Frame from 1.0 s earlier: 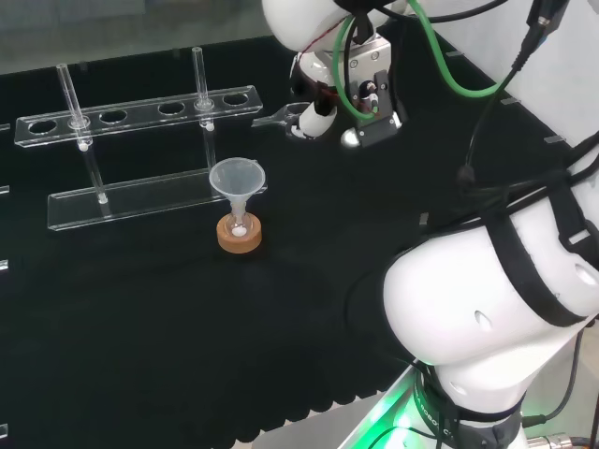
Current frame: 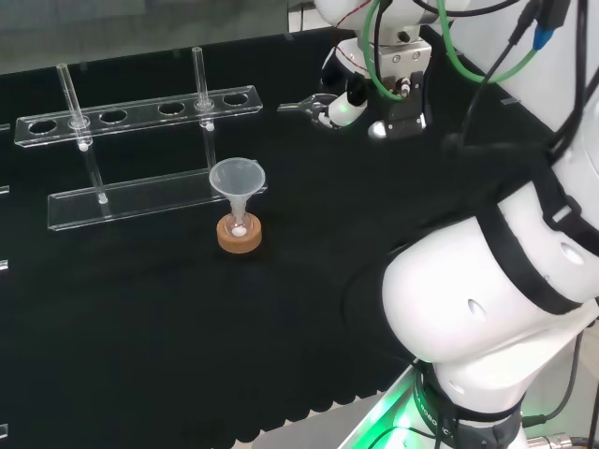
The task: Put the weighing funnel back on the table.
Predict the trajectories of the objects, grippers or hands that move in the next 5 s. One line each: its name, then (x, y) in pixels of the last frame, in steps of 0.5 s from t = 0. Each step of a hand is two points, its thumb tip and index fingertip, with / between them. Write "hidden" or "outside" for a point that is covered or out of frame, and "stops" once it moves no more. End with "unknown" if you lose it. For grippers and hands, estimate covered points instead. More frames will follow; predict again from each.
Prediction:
glass weighing funnel: (312, 105) (324, 107) (331, 110) (328, 126) (320, 145) (315, 156) (313, 163) (317, 165) stops
white and black robot hand: (320, 121)/(324, 90) (334, 120)/(337, 91) (340, 122)/(343, 94) (337, 135)/(338, 110) (329, 152)/(330, 130) (324, 162)/(324, 142) (323, 168)/(322, 148) (326, 168)/(321, 148) (327, 163)/(320, 136) (325, 153)/(319, 116) (324, 144)/(318, 96)

